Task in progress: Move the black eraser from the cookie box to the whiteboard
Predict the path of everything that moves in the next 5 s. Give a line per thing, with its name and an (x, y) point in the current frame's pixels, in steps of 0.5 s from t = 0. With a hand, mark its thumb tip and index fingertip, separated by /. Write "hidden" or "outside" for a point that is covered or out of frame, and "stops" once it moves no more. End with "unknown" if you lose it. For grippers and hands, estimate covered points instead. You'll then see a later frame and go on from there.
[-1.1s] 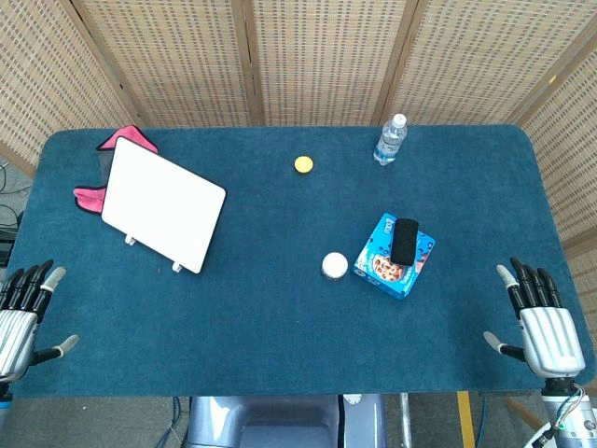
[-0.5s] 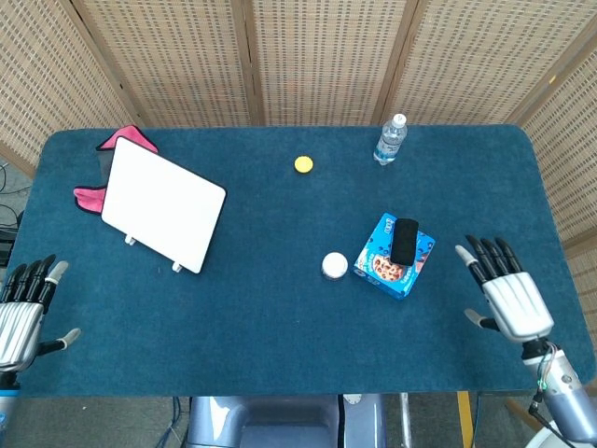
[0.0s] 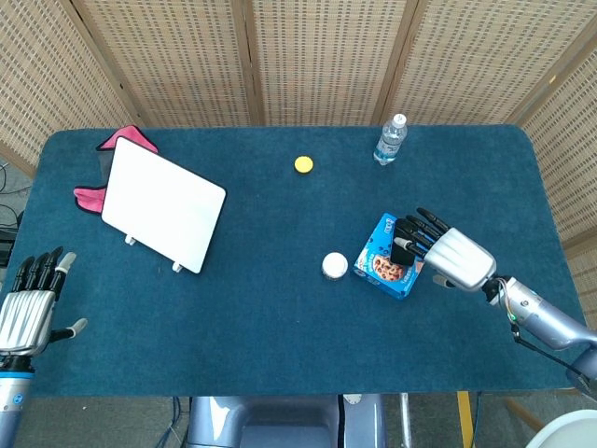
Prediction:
black eraser: (404, 242) (404, 242) (402, 239) (399, 238) (369, 255) (313, 284) (256, 300) (231, 301) stops
left robot hand: (86, 321)/(74, 254) (89, 316)/(78, 250) (89, 314)/(77, 248) (88, 314)/(76, 247) (89, 314)/(77, 248) (90, 314)/(80, 248) (89, 316)/(79, 249) (90, 316)/(81, 250) (98, 314)/(94, 247) (144, 312)/(166, 259) (198, 317)/(246, 285)
right robot hand: (434, 278)/(396, 241) (422, 268)/(390, 240) (410, 259)/(382, 235) (402, 256)/(377, 235) (371, 273)/(346, 256) (314, 307)/(290, 296) (253, 328)/(230, 320) (239, 321)/(212, 309) (308, 273)/(272, 236) (432, 263)/(423, 203) (489, 291)/(512, 226)

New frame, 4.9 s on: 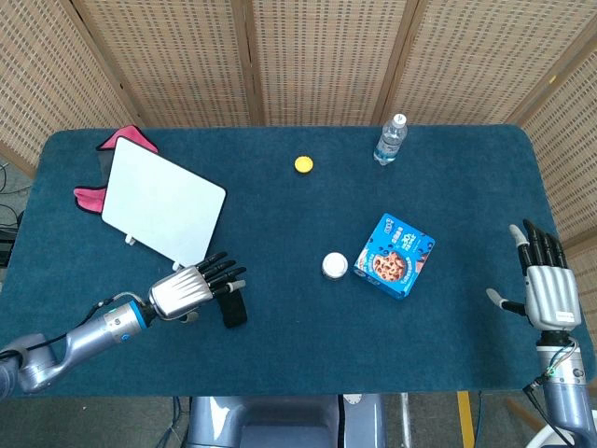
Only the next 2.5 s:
black eraser: (230, 301) (230, 301) (234, 302) (204, 245) (174, 221) (162, 212)
left robot hand: (195, 316)/(244, 283) (217, 321)/(259, 301) (225, 320)/(256, 304) (202, 267)/(225, 250) (176, 238)/(189, 213) (165, 230)/(175, 186)
right robot hand: (488, 291)/(511, 227) (493, 288)/(519, 224) (496, 288)/(523, 224) (493, 291)/(518, 226) (489, 293)/(512, 228) (486, 295)/(508, 229)

